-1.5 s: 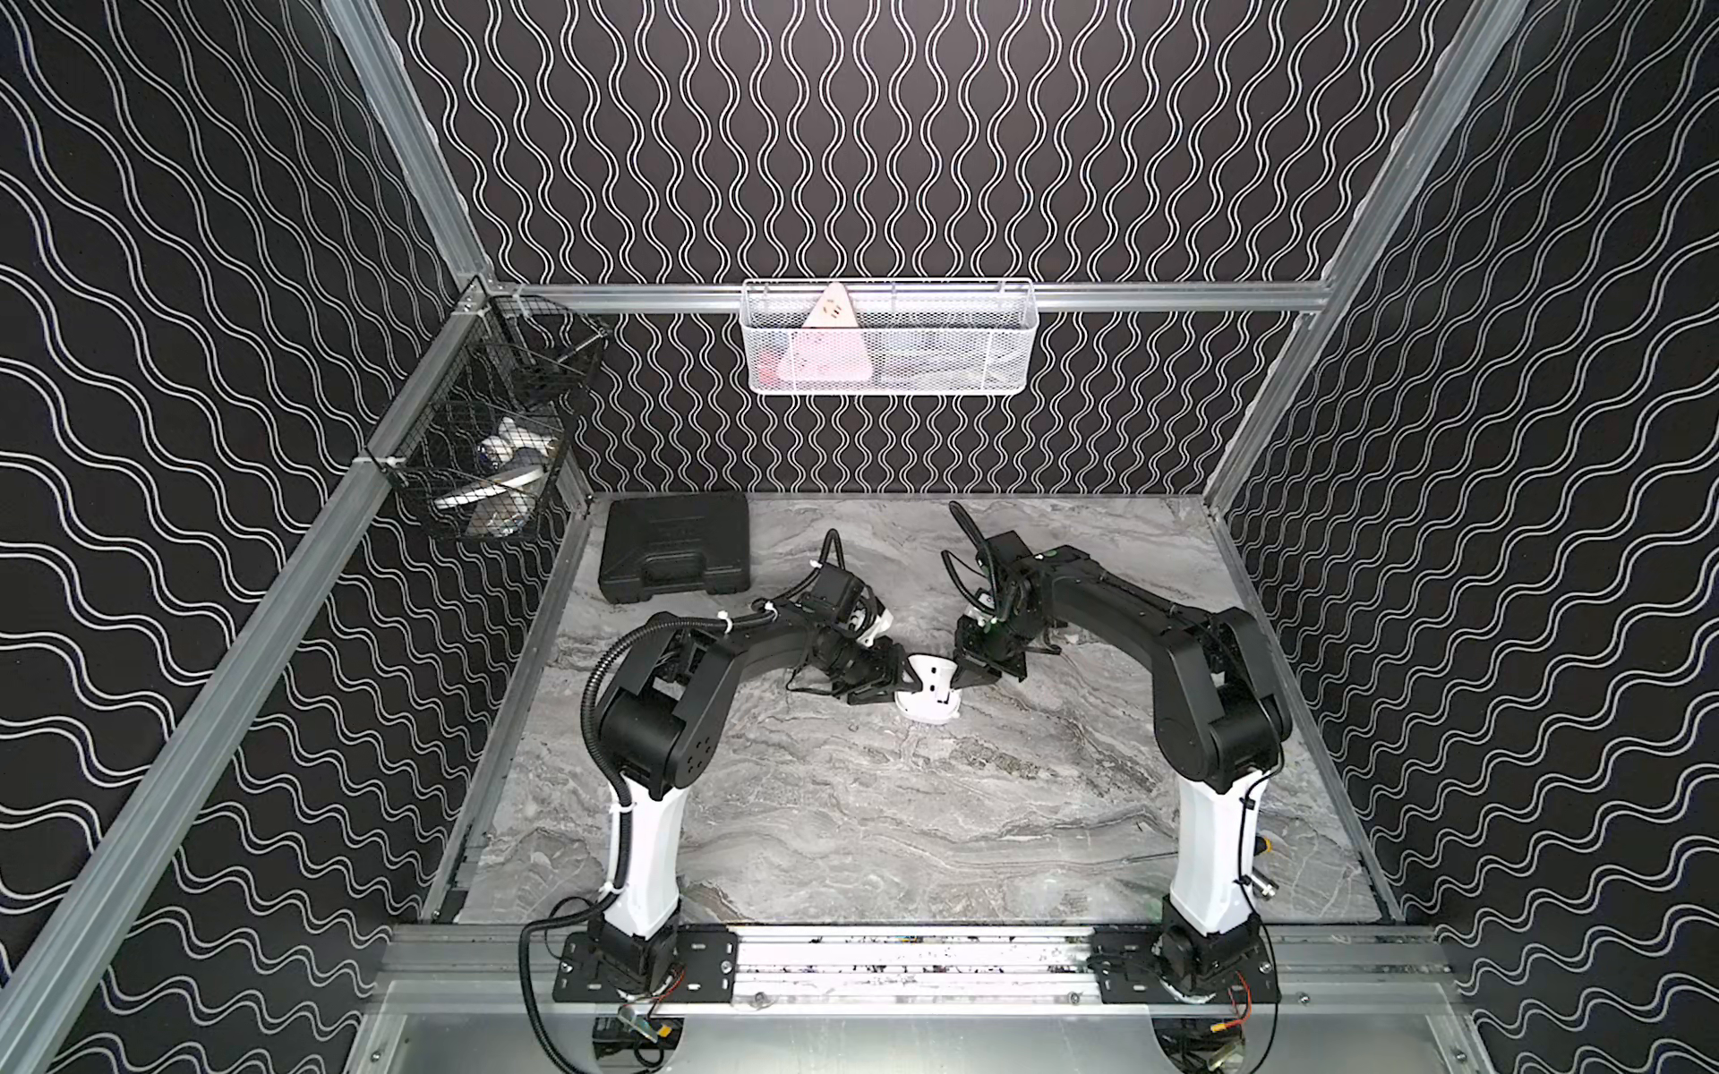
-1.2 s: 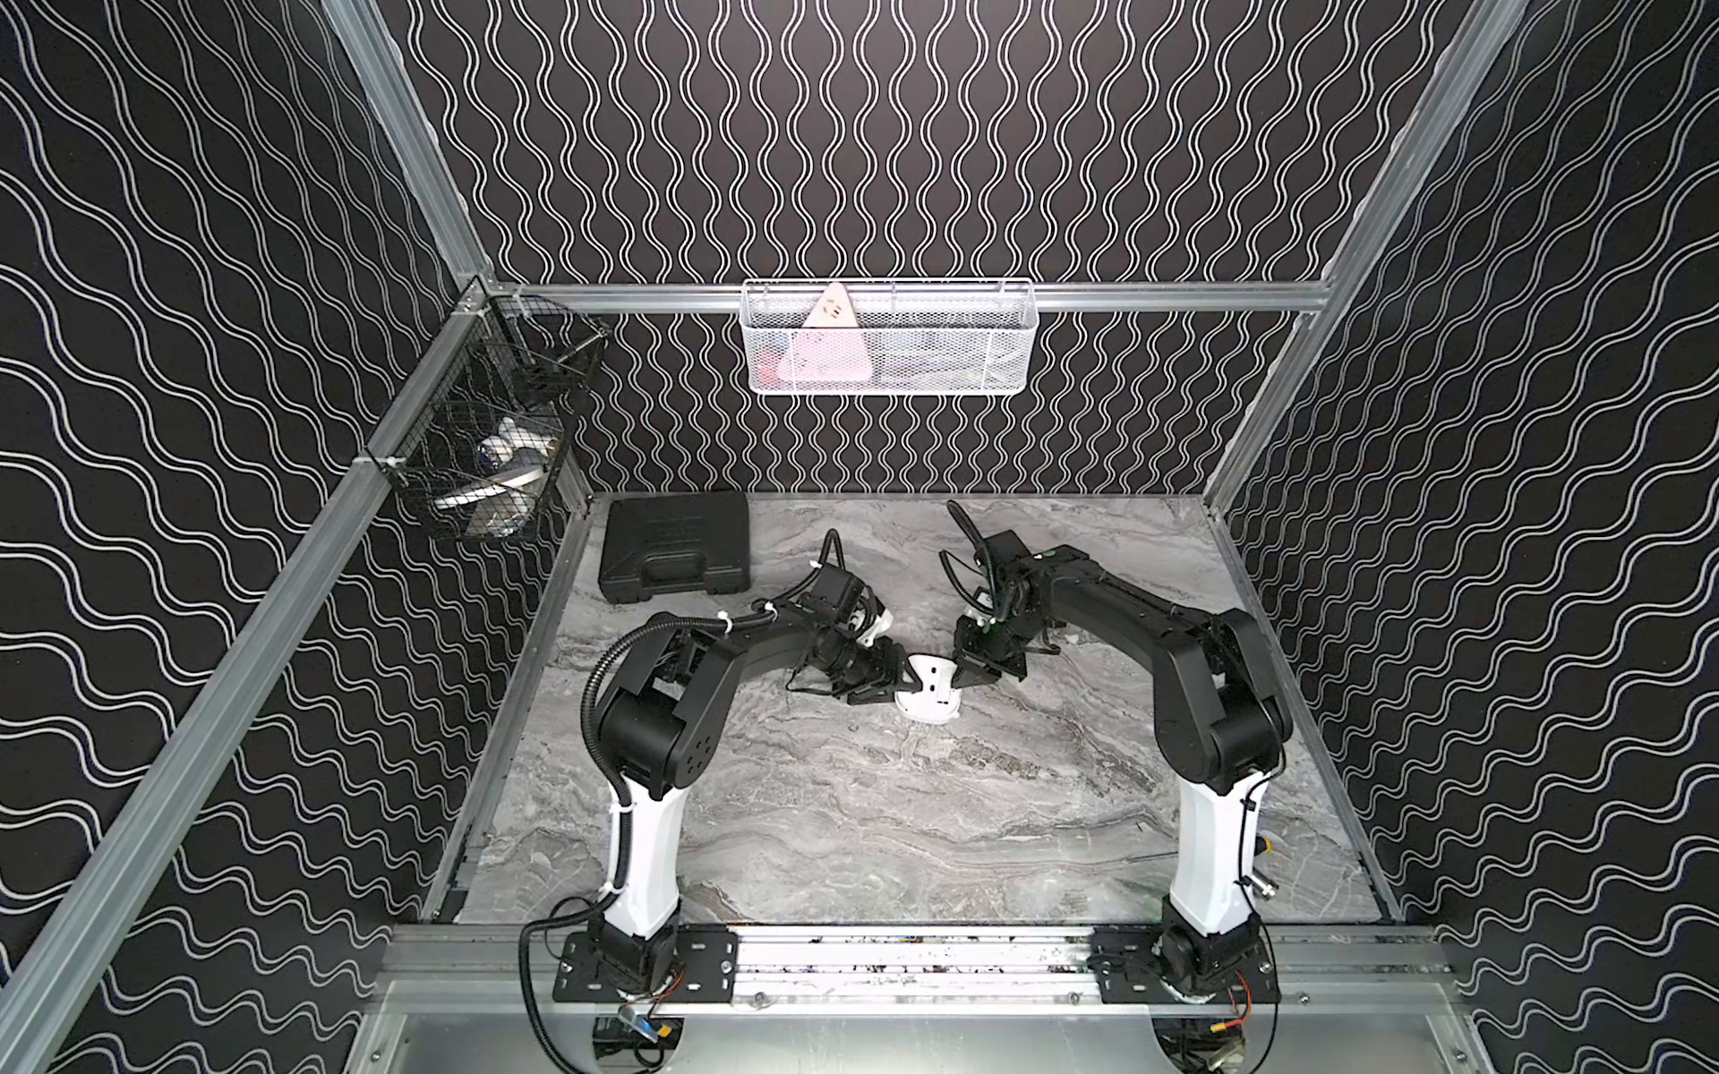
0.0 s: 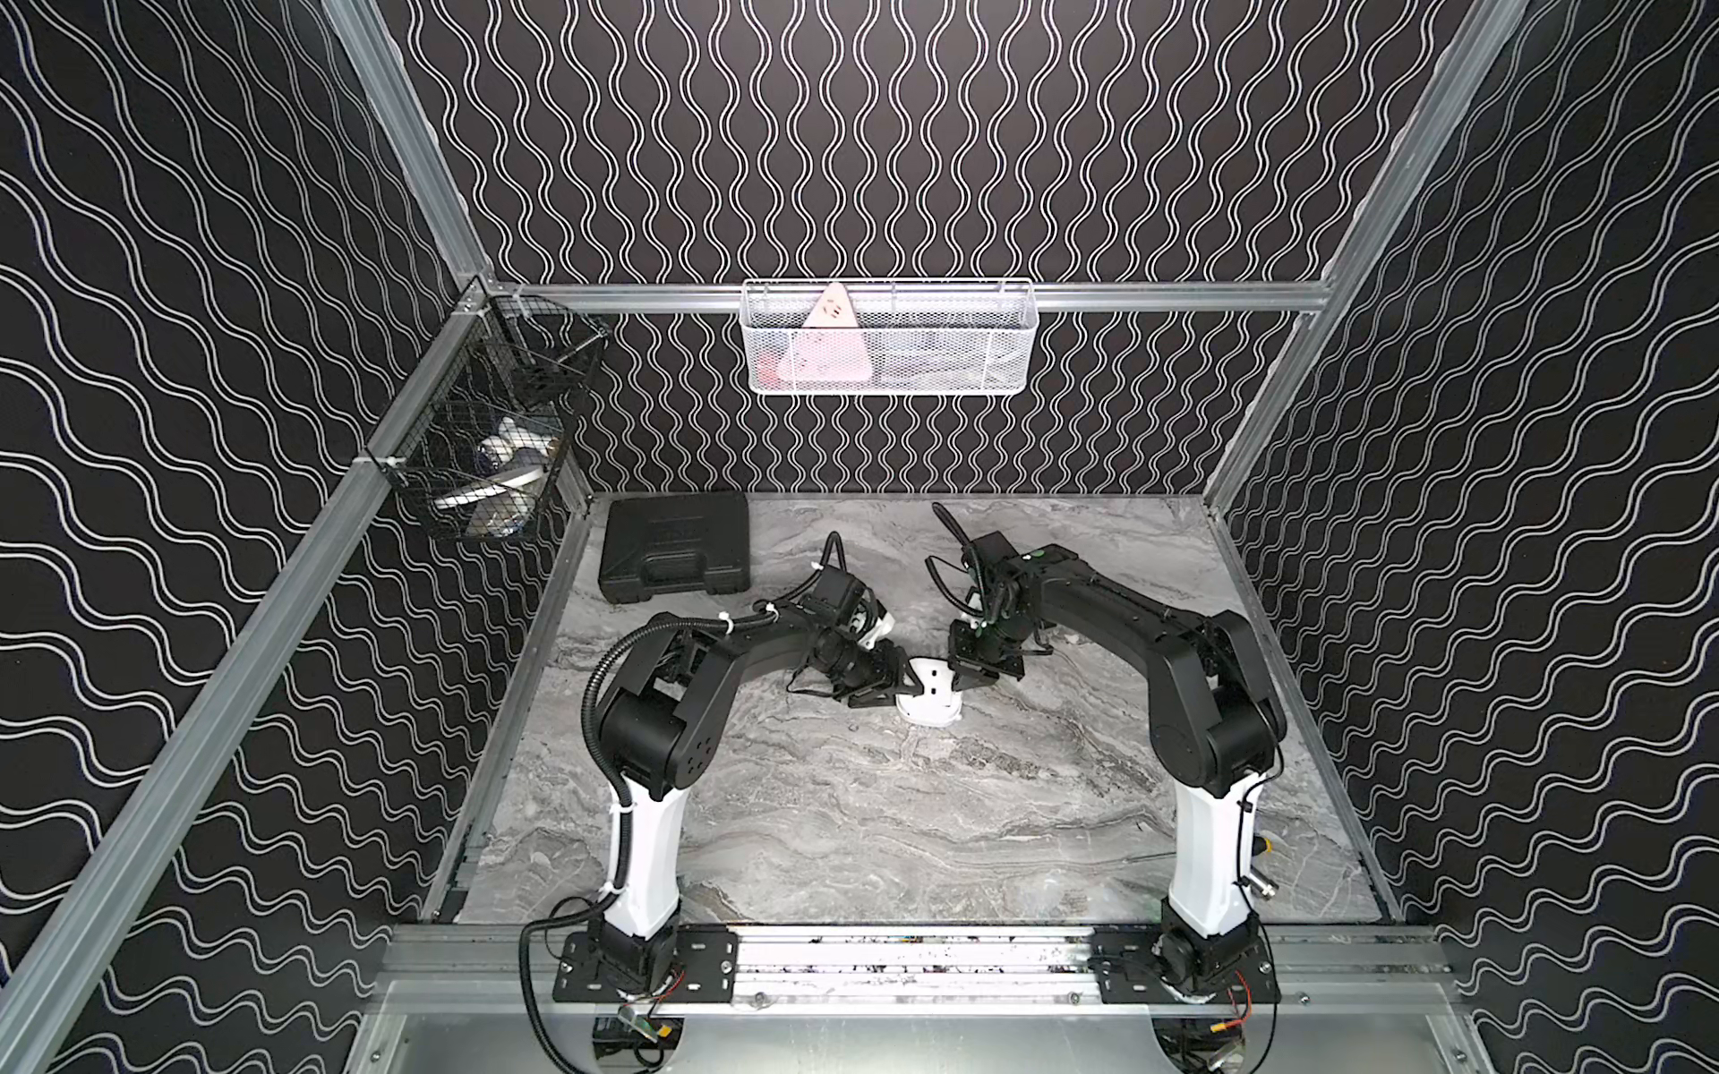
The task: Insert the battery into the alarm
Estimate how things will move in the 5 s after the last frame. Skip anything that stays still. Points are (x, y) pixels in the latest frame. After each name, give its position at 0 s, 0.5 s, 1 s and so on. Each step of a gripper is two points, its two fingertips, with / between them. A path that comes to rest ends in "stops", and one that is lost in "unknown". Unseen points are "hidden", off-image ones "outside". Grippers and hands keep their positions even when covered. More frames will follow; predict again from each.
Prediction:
robot's left gripper: (896, 702)/(923, 692) (896, 702)/(923, 692) (896, 702)/(923, 692) (897, 703)/(924, 693) (897, 703)/(924, 693) (898, 702)/(921, 694) (900, 700)/(920, 693) (886, 697)/(920, 686) (829, 692)/(875, 663) stops
robot's right gripper: (952, 688)/(954, 688) (952, 689)/(954, 690) (944, 686)/(960, 691) (952, 684)/(953, 684) (946, 692)/(948, 692) (969, 668)/(994, 696) (953, 671)/(969, 699) (959, 652)/(978, 677) (927, 668)/(972, 643) (926, 708)/(953, 659) (930, 722)/(951, 670)

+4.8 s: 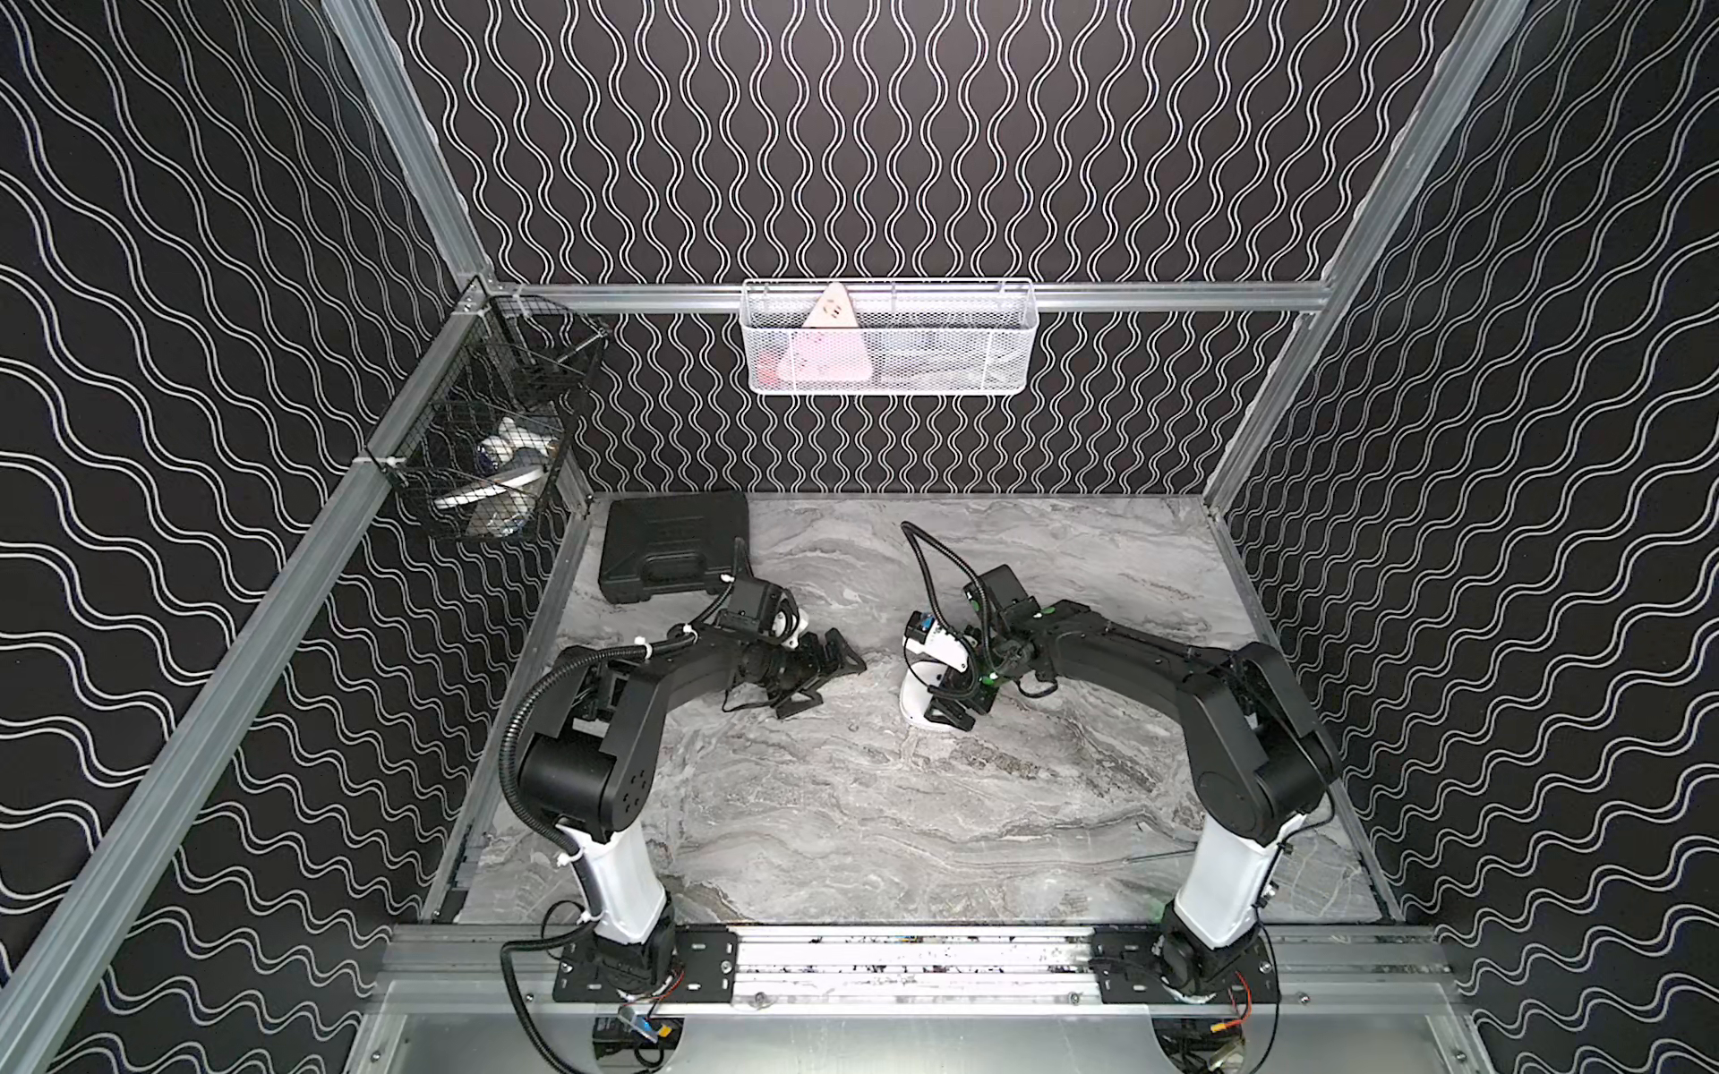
robot's left gripper: (823, 698)/(865, 666) (824, 697)/(866, 665) (844, 693)/(880, 657) (890, 687)/(912, 659) (897, 682)/(910, 664) (899, 679)/(911, 662) (896, 676)/(908, 659) (889, 670)/(896, 647) stops
robot's right gripper: (928, 717)/(951, 667) (930, 719)/(950, 671) (926, 717)/(946, 670) (919, 710)/(939, 664) (919, 709)/(939, 665) (917, 710)/(940, 661) (924, 699)/(953, 647) (913, 704)/(941, 644) (909, 688)/(931, 632) (911, 682)/(925, 639) (904, 676)/(912, 646)

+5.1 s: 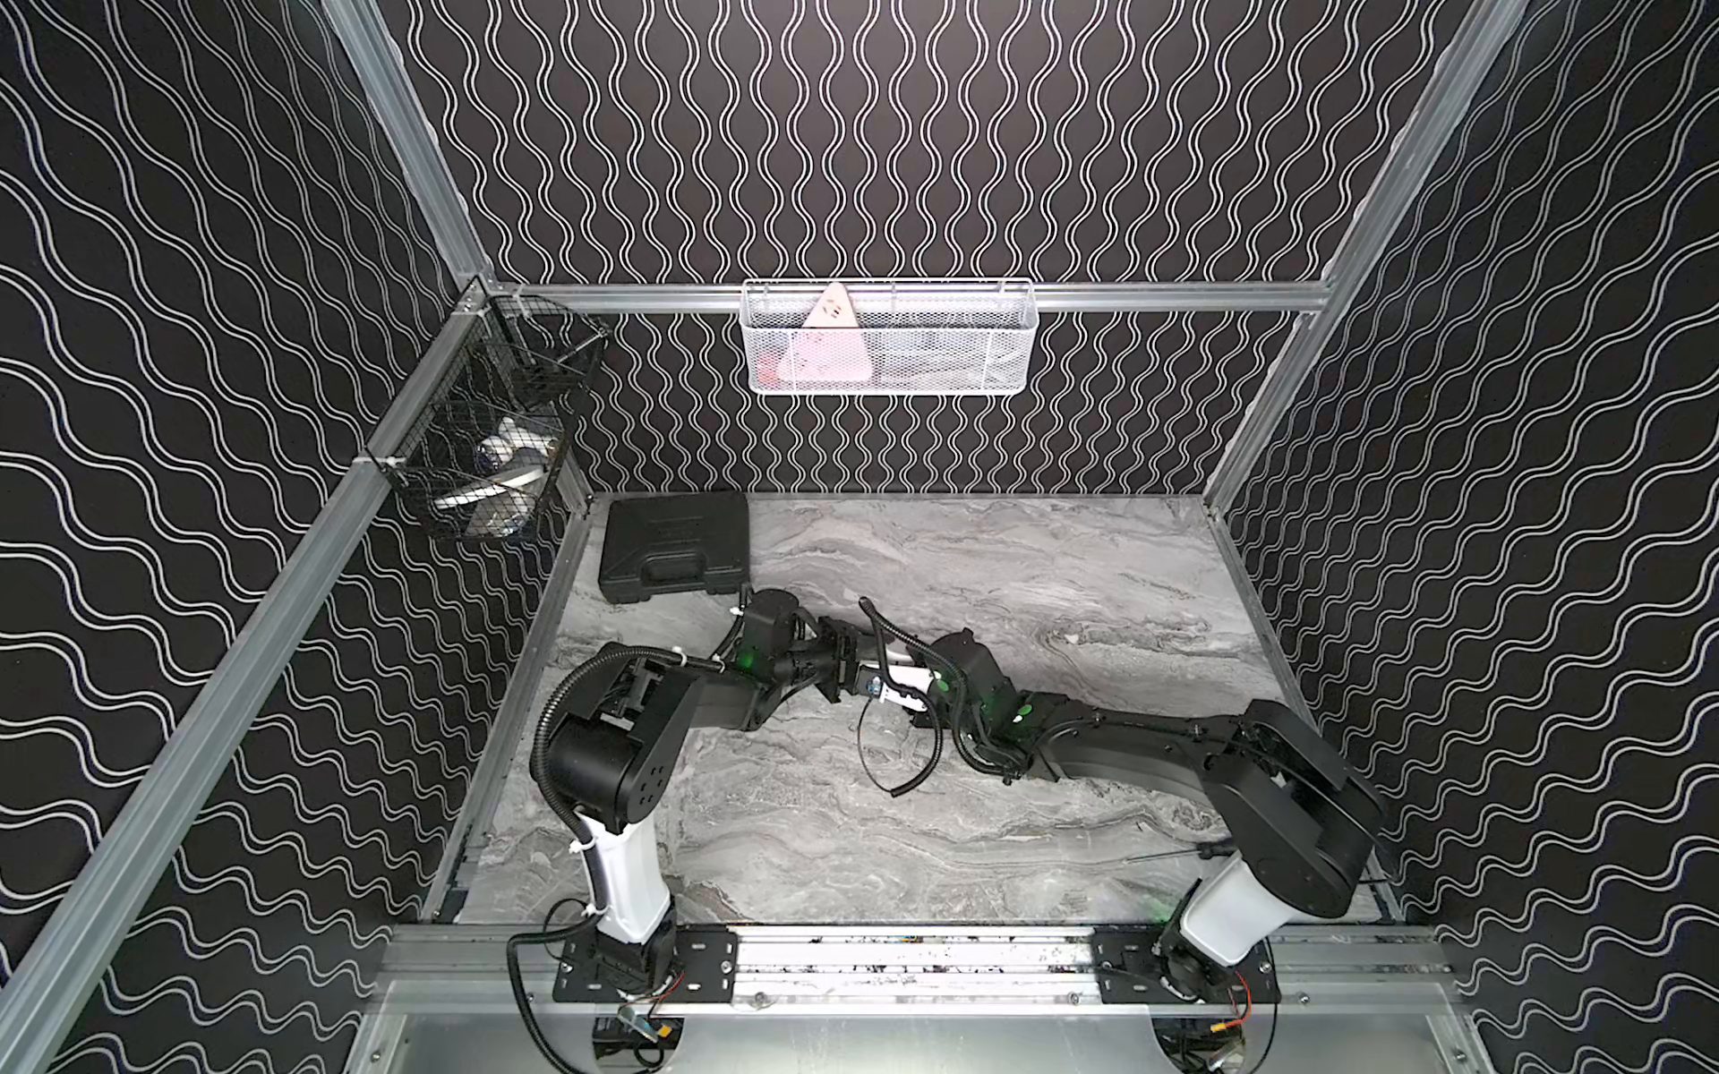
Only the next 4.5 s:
robot's left gripper: (890, 664)/(892, 639) (889, 669)/(892, 635) (844, 650)/(855, 595) (780, 630)/(831, 613) (774, 637)/(830, 633) (761, 638)/(819, 633) (692, 647)/(759, 649) (678, 656)/(743, 659) (670, 647)/(734, 645) (670, 647)/(734, 645)
robot's right gripper: (905, 675)/(911, 650) (905, 675)/(912, 650) (920, 662)/(934, 639) (943, 659)/(960, 661) (930, 678)/(939, 691) (945, 670)/(979, 700) (1043, 635)/(1103, 650) (1136, 639)/(1202, 664) (1124, 636)/(1183, 657) (1112, 637)/(1172, 654)

